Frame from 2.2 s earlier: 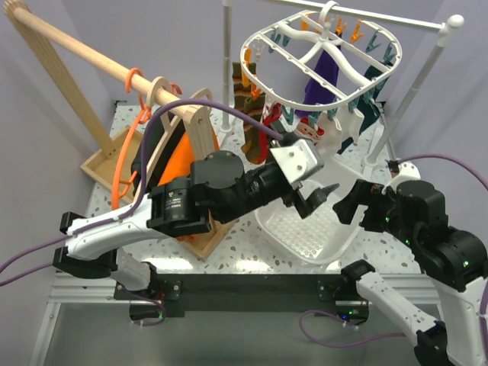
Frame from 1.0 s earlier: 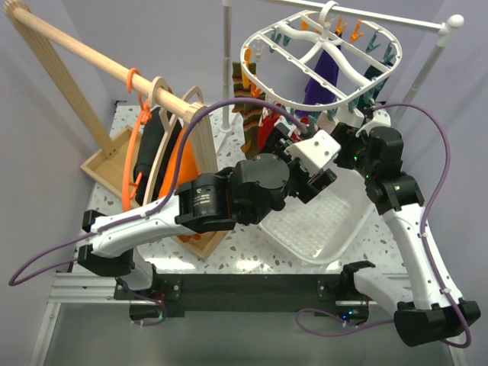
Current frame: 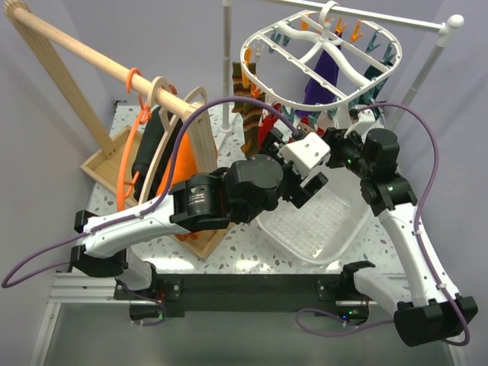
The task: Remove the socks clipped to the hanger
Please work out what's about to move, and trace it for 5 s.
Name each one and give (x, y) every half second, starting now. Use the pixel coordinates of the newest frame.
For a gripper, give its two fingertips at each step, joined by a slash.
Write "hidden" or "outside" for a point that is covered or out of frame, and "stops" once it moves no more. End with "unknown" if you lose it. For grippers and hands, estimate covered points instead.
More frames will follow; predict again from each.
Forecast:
red Santa sock: (307, 145) (307, 147) (305, 154) (299, 159) (300, 158) (298, 165) (300, 172) (304, 178) (308, 181) stops
robot's left gripper: (289, 149)/(316, 176) (292, 151)/(317, 176) (281, 163)/(306, 187) (279, 159)/(310, 179) (293, 165)/(305, 172) (301, 177)/(301, 177) (302, 184)/(302, 184) (310, 193)/(310, 193) (313, 194)/(313, 195) (316, 196)/(316, 196) (317, 198)/(317, 198)
robot's right gripper: (306, 147)/(323, 146) (303, 142)/(311, 141) (311, 133)/(311, 133) (307, 140)/(307, 140) (309, 140)/(309, 140) (306, 149)/(312, 152) (312, 134)/(331, 133) (299, 124)/(322, 123) (305, 124)/(330, 123) (292, 123)/(320, 118) (300, 116)/(323, 113)

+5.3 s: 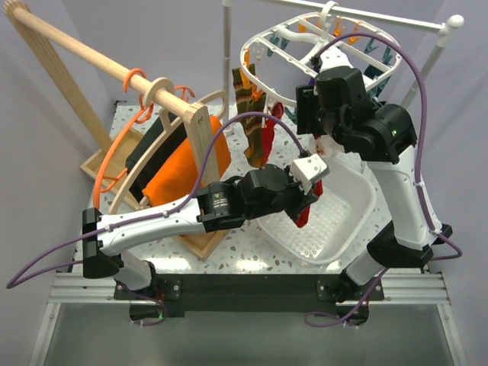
red Santa sock: (312, 182) (312, 189) (312, 197) (312, 211) (309, 231) stops
white sock: (326, 136) (326, 137) (326, 139) (325, 140) (325, 147) (322, 142) (325, 142) (326, 143) (327, 143) (327, 143) (330, 145)
robot's left gripper: (317, 197)/(317, 197) (319, 198)/(319, 198) (321, 205)/(321, 205) (316, 196)/(327, 211) (304, 180)/(322, 201) (303, 172)/(323, 192) (302, 174)/(321, 194) (298, 177)/(316, 197) (299, 179)/(317, 200) stops
robot's right gripper: (300, 118)/(322, 115) (312, 119)/(319, 118) (320, 123)/(328, 122) (318, 123)/(325, 122) (315, 126)/(323, 125) (311, 136)/(339, 131) (353, 142)/(384, 143) (347, 143)/(377, 144) (346, 136)/(372, 136) (339, 132)/(359, 129) (339, 135)/(339, 135)

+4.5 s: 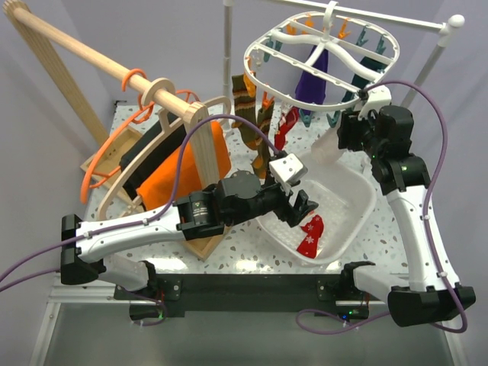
white sock: (327, 143) (330, 145) (335, 146) (332, 146) (325, 148) (326, 157) (330, 164) (329, 167) (329, 166) (330, 166) (321, 183)
white sock: (339, 138) (341, 137) (348, 136) (348, 135) (345, 134) (343, 133) (344, 133) (342, 133) (340, 133) stops
dark teal sock: (353, 103) (355, 103) (369, 109) (367, 115) (363, 120) (359, 123) (360, 120) (358, 120) stops
robot's left gripper: (300, 182)/(317, 204) (302, 180)/(321, 201) (310, 171)/(335, 193) (313, 166)/(330, 178) (319, 170)/(320, 170) (321, 175)/(322, 176) (326, 182)/(326, 183) (327, 185)/(327, 186) (327, 187)/(327, 188) (326, 189)/(327, 189) (326, 194)/(326, 194)
robot's right gripper: (339, 131)/(357, 128) (339, 134)/(339, 134) (336, 137)/(336, 137) (328, 141)/(328, 141) (324, 143)/(333, 143) (327, 132)/(347, 130) (324, 123)/(346, 119) (309, 119)/(330, 114) (315, 115)/(335, 111) (317, 113)/(329, 111) (320, 111)/(327, 110)

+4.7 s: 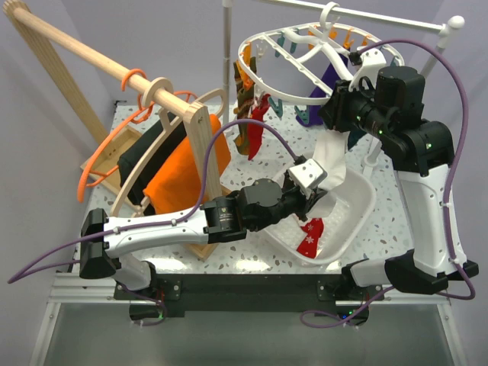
white sock: (327, 172) (316, 190) (304, 209) (300, 217) (296, 224) stops
white sock: (339, 133) (336, 135) (333, 137) (334, 136) (335, 135) (335, 135) (333, 135) (332, 135) (332, 135) (332, 136) (328, 137)
dark teal sock: (359, 120) (355, 123) (352, 127) stops
robot's left gripper: (326, 190)/(326, 190) (325, 195)/(326, 196) (317, 188)/(333, 209) (315, 188)/(333, 212) (309, 192)/(326, 213) (308, 190)/(324, 211) (309, 188)/(326, 210) (307, 187)/(323, 209) (306, 185)/(322, 207) (309, 184)/(324, 206) (301, 169)/(325, 192)
robot's right gripper: (320, 112)/(327, 110) (319, 112)/(326, 111) (319, 113)/(325, 111) (317, 114)/(323, 113) (315, 115)/(326, 113) (309, 123)/(334, 118) (337, 135)/(365, 132) (339, 142)/(361, 140) (338, 133)/(352, 132) (337, 131)/(340, 131) (334, 122)/(334, 122)

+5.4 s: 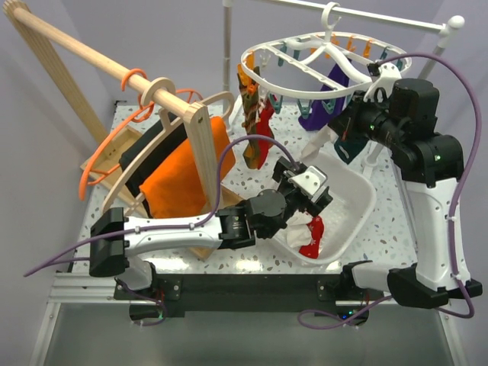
white sock: (324, 136) (324, 137) (327, 138) (329, 138) (324, 143) (328, 147) (332, 147) (330, 146) (328, 149) stops
robot's left gripper: (300, 163)/(328, 186) (303, 152)/(332, 171) (305, 143)/(321, 151) (318, 148)/(318, 148) (319, 153)/(319, 153) (322, 162)/(322, 162) (322, 163)/(322, 163) (321, 166)/(321, 166) (319, 166)/(319, 166) stops
robot's right gripper: (331, 122)/(331, 122) (329, 124)/(329, 124) (327, 125)/(328, 125) (325, 126)/(328, 126) (328, 123)/(345, 123) (329, 115)/(353, 113) (333, 110)/(354, 109) (328, 104)/(345, 103) (321, 111)/(340, 110) (323, 108)/(340, 107) (326, 104)/(336, 103)

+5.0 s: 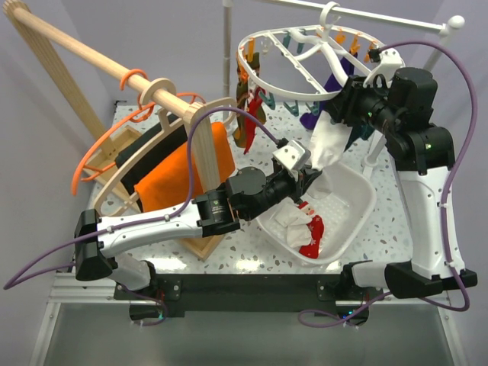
white sock: (329, 151) (328, 156) (310, 199) (305, 213) (299, 226) stops
dark teal sock: (348, 127) (347, 128) (340, 134) stops
robot's left gripper: (320, 170)/(320, 170) (320, 174)/(320, 174) (314, 186)/(315, 186) (308, 192)/(321, 212) (302, 188)/(320, 210) (317, 164)/(342, 184) (326, 152)/(351, 167) (333, 141)/(346, 146) (338, 151)/(338, 151) (342, 158)/(342, 158) (339, 164)/(339, 165)
robot's right gripper: (326, 104)/(336, 103) (328, 104)/(334, 104) (329, 104)/(335, 104) (330, 103)/(336, 103) (328, 104)/(334, 104) (325, 105)/(331, 105) (324, 103)/(330, 104) (321, 104)/(326, 104) (321, 106)/(326, 106) (320, 119)/(339, 119) (344, 113)/(368, 114)

